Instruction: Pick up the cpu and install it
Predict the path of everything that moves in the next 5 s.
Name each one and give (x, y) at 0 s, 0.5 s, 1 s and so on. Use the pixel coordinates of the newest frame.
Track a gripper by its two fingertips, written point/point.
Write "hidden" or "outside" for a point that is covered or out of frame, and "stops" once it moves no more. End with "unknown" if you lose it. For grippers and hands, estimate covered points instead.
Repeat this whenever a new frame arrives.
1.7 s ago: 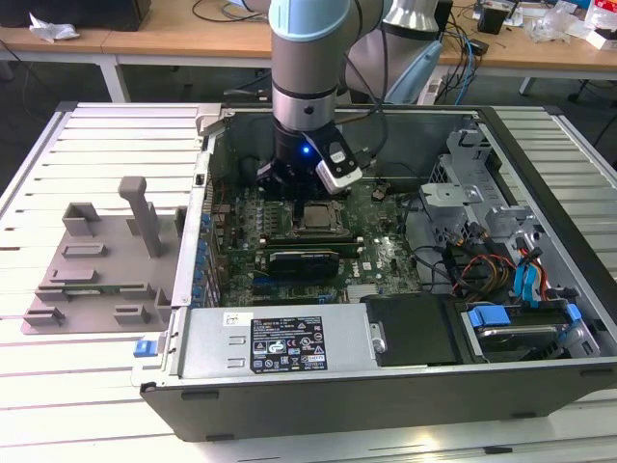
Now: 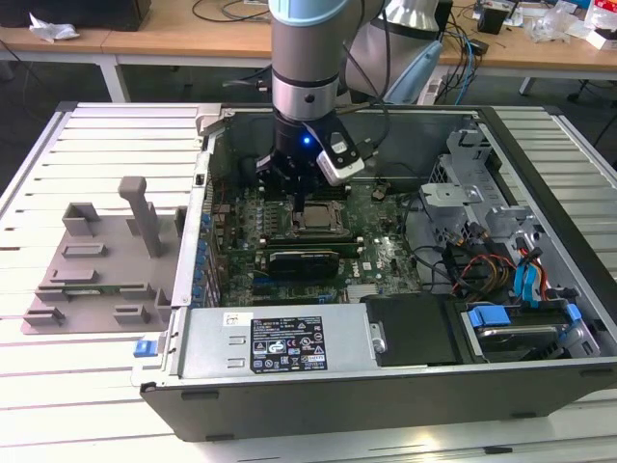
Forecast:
gripper: (299, 209)/(299, 209) (302, 212)/(302, 212) (302, 216)/(301, 216) (301, 221)/(300, 221) (301, 223)/(300, 223) (301, 219)/(301, 220) (304, 213)/(303, 213) (315, 213)/(315, 213) (318, 208)/(318, 208) stops

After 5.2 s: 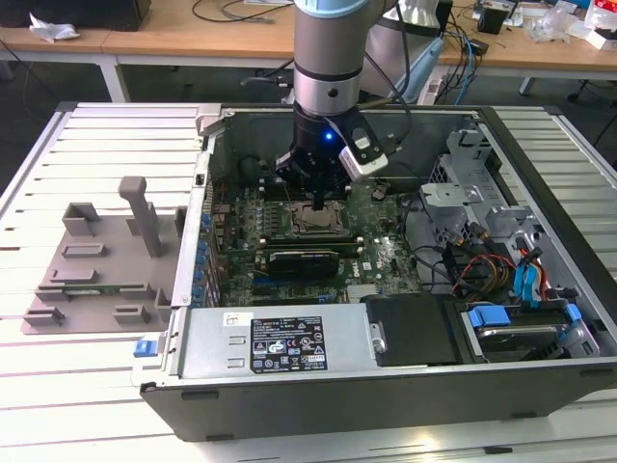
gripper: (318, 208)/(318, 208) (318, 205)/(318, 206) (319, 199)/(318, 199) (319, 198)/(319, 198) (319, 197)/(319, 197) (319, 197)/(318, 197) (315, 197)/(315, 197) (308, 197)/(307, 197) (295, 196)/(294, 196) (283, 196)/(283, 196) (281, 196)/(280, 196)

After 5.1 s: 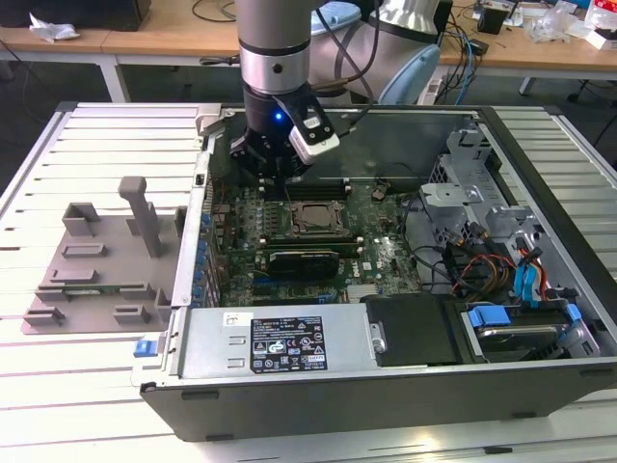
gripper: (281, 196)/(280, 196) (280, 195)/(280, 195) (277, 194)/(277, 194) (271, 194)/(271, 194) (266, 194)/(265, 194) (261, 194)/(261, 194) (263, 194)/(262, 194) (263, 185)/(263, 185) (265, 181)/(265, 181) (269, 178)/(269, 178) (276, 179)/(276, 179)

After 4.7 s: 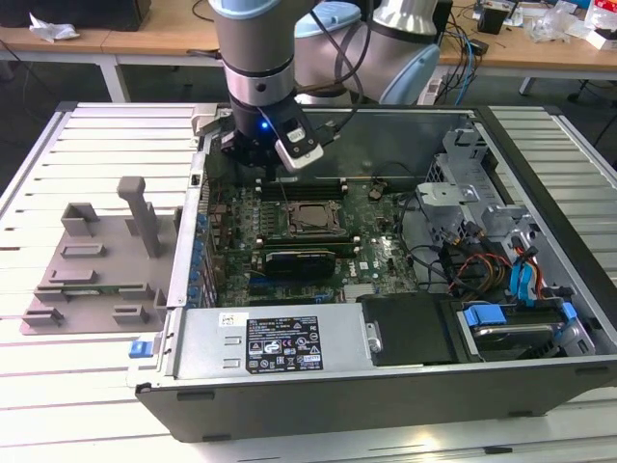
metal CPU socket lever: (283, 192) (287, 191) (290, 190) (301, 193) (307, 194) stops
gripper: (271, 178)/(271, 178) (280, 180)/(279, 180) (287, 182)/(287, 182) (291, 183)/(291, 183) (292, 184)/(292, 184) (294, 189)/(294, 189) (297, 192)/(297, 192) (303, 195)/(302, 195) (308, 196)/(307, 196) (313, 198)/(313, 198) (316, 198)/(316, 198)

